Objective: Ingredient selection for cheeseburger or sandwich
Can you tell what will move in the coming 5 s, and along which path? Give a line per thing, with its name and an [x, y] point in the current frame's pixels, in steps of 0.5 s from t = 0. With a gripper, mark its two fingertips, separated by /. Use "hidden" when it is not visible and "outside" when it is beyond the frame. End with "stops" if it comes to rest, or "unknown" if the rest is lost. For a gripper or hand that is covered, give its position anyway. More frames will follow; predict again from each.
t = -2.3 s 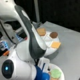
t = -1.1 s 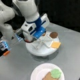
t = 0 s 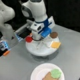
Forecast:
red tomato slice: [29, 39] [29, 39] [29, 39] [29, 39] [29, 39] [28, 41] [30, 47] [33, 49] [36, 51] stops
bread slice: hidden hidden hidden hidden hidden hidden [31, 36] [30, 39] [28, 42] stops
brown burger patty: [54, 35] [54, 35] [54, 35] [54, 35] [54, 35] [52, 34] [45, 32] [40, 33] [36, 34] stops
yellow cheese slice: [56, 45] [56, 45] [56, 45] [56, 45] [56, 45] [57, 43] [56, 37] [52, 35] [49, 33] hidden hidden
gripper: [43, 40]/[50, 34] [40, 40]/[47, 35] [39, 41]/[46, 36] [40, 43]/[47, 38] [40, 44]/[47, 39] [40, 45]/[45, 39] [42, 45]/[42, 38] [46, 45]/[41, 39] [47, 45]/[41, 40] [47, 44]/[41, 39] [49, 38]/[43, 32]

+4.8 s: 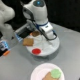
gripper: [47, 41]/[42, 35] [49, 36]/[44, 30] [41, 31]/[41, 25] [36, 31]/[39, 25] [34, 34]/[38, 27] [31, 41]/[37, 33] [30, 48]/[37, 39] [30, 53]/[36, 44] [30, 55]/[36, 45] [31, 55]/[36, 46] [32, 56]/[36, 47]

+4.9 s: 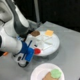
red tomato slice: [36, 51] [36, 51] [36, 51] [37, 51] [37, 51] [33, 46] [33, 47] [40, 57] [51, 69] [55, 75] [55, 75]
gripper: [32, 56]/[36, 47] [32, 56]/[37, 47] [34, 55]/[38, 46] [35, 52]/[37, 50] [37, 50]/[37, 50] [33, 46]/[33, 45] [32, 47]/[32, 46] [39, 56]/[39, 56] [51, 70]/[51, 70] [55, 74]/[55, 74] [55, 75]/[55, 75]

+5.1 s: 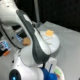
red tomato slice: [55, 75] [53, 76] [52, 76] stops
gripper: [54, 76]/[55, 75] [53, 76]/[53, 76] [53, 76]/[53, 76] [53, 76]/[53, 76] [53, 77]/[53, 75] outside/[54, 72] outside/[52, 68] [42, 68]/[49, 56] [38, 51]/[47, 42] [36, 42]/[44, 35] [37, 38]/[44, 32]

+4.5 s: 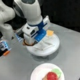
gripper: [36, 42]/[44, 35] [37, 38]/[44, 32] [40, 38]/[46, 31] [40, 40]/[46, 33] [41, 43]/[47, 36] [42, 44]/[48, 38] [42, 43]/[47, 36] [39, 42]/[45, 36] [40, 42]/[45, 36] [40, 44]/[45, 38] [40, 46]/[45, 40]

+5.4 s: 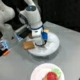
bread slice: [29, 45] [32, 49] [34, 50] stops
brown burger patty: [32, 36] [29, 40] [28, 41] [28, 41] [28, 41] [28, 41] [28, 41] [28, 41] hidden hidden hidden
yellow cheese slice: [45, 32] hidden [37, 34] stops
gripper: [42, 46]/[43, 39] [43, 45]/[40, 39] [44, 45]/[40, 39] [41, 38]/[38, 32] [37, 31]/[37, 25] [28, 34]/[34, 27] [22, 41]/[30, 33] [24, 51]/[31, 41] [29, 54]/[34, 44] [33, 57]/[37, 47] [34, 57]/[37, 46]

